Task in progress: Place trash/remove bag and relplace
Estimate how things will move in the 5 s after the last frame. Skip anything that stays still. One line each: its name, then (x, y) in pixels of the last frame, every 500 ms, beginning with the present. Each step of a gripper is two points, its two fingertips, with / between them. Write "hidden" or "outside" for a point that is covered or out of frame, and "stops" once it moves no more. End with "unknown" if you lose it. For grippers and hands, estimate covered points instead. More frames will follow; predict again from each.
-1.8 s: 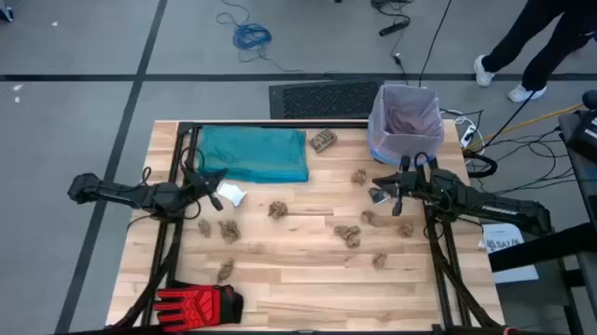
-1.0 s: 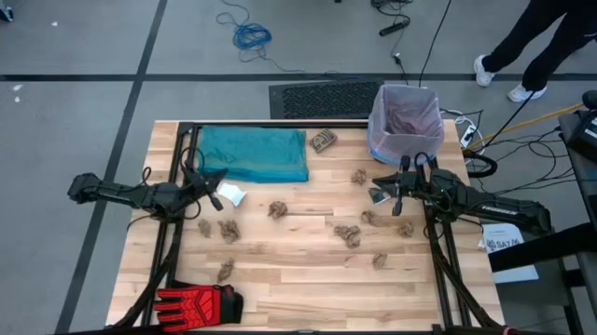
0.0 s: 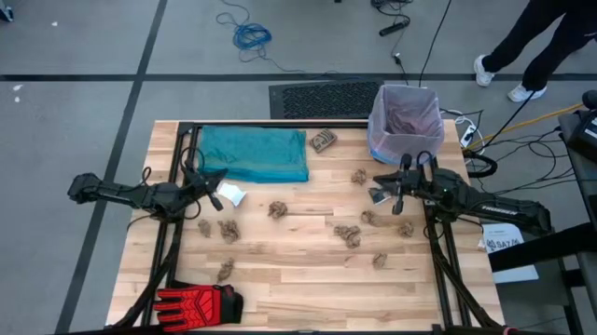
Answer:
robot's right gripper: (373, 178)/(373, 178) (375, 187)/(375, 187) (369, 198)/(369, 198) (368, 200)/(368, 200) (368, 208)/(369, 206) (372, 205)/(377, 198) (369, 199)/(376, 192) (373, 193)/(373, 193) (364, 196)/(364, 196) (362, 179)/(362, 179) (367, 205)/(368, 201)

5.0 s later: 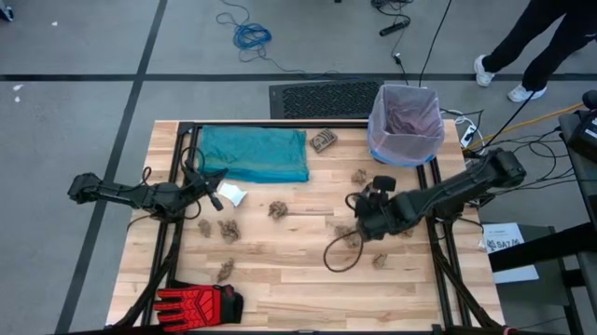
robot's right gripper: (367, 205)/(368, 201) (371, 206)/(372, 198) (374, 199)/(375, 190) (371, 193)/(372, 193) (354, 201)/(354, 201) (371, 138)/(371, 138) (408, 109)/(408, 109) (413, 113)/(417, 111) (369, 130)/(374, 124) (358, 172)/(360, 162) (356, 187)/(359, 176)

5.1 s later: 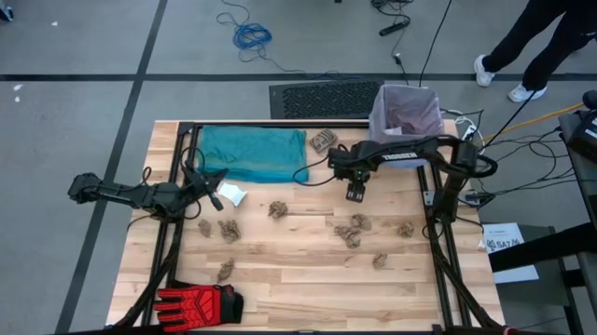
robot's right gripper: (356, 188)/(359, 178) (345, 185)/(345, 185) (365, 121)/(365, 121) (402, 118)/(403, 117) (393, 115)/(405, 107) (360, 111)/(370, 97) (325, 138)/(328, 124) (324, 148)/(323, 135) (322, 144)/(320, 132) (321, 137)/(321, 137) (321, 118)/(321, 118)

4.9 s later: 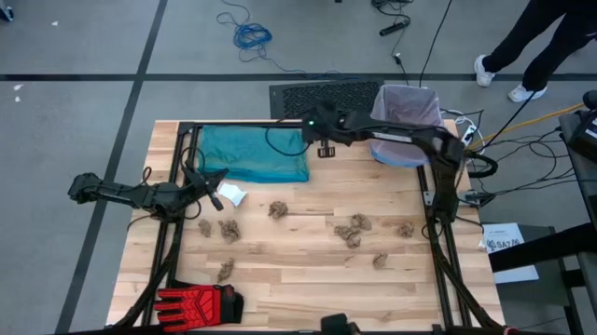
robot's right gripper: (318, 126)/(318, 126) (376, 91)/(376, 91) (404, 106)/(404, 106) (401, 107)/(410, 98) (366, 155)/(370, 146) (365, 206)/(369, 197) (363, 217)/(368, 207) (358, 225)/(365, 213) (354, 220)/(362, 209) (353, 208)/(358, 202) (346, 200)/(346, 199)

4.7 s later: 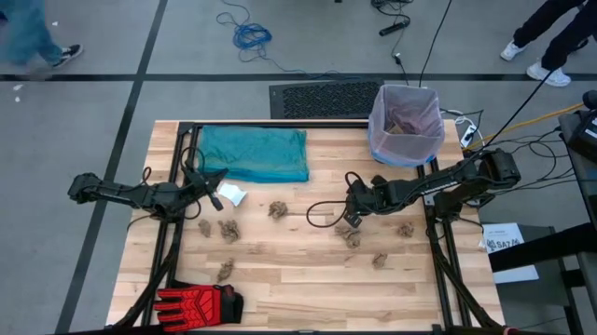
robot's right gripper: (355, 200)/(356, 199) (332, 183)/(332, 183) (364, 114)/(364, 114) (404, 102)/(404, 102) (405, 105)/(414, 99) (382, 125)/(390, 114) (357, 190)/(361, 180) (346, 229)/(353, 217) (347, 232)/(355, 220) (346, 226)/(347, 223) (336, 203)/(336, 203)

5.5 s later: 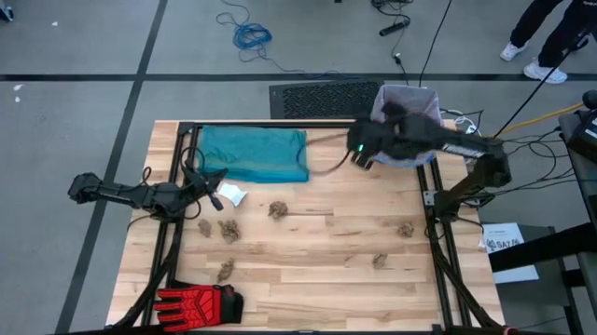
robot's right gripper: (369, 129)/(369, 129) (405, 105)/(405, 104) (406, 104)/(417, 93) (372, 150)/(376, 137) (370, 224)/(372, 212) (375, 263)/(377, 250) (376, 271)/(379, 253) (374, 260)/(374, 259) (339, 184)/(339, 183) (395, 104)/(395, 104) (412, 109)/(415, 107)

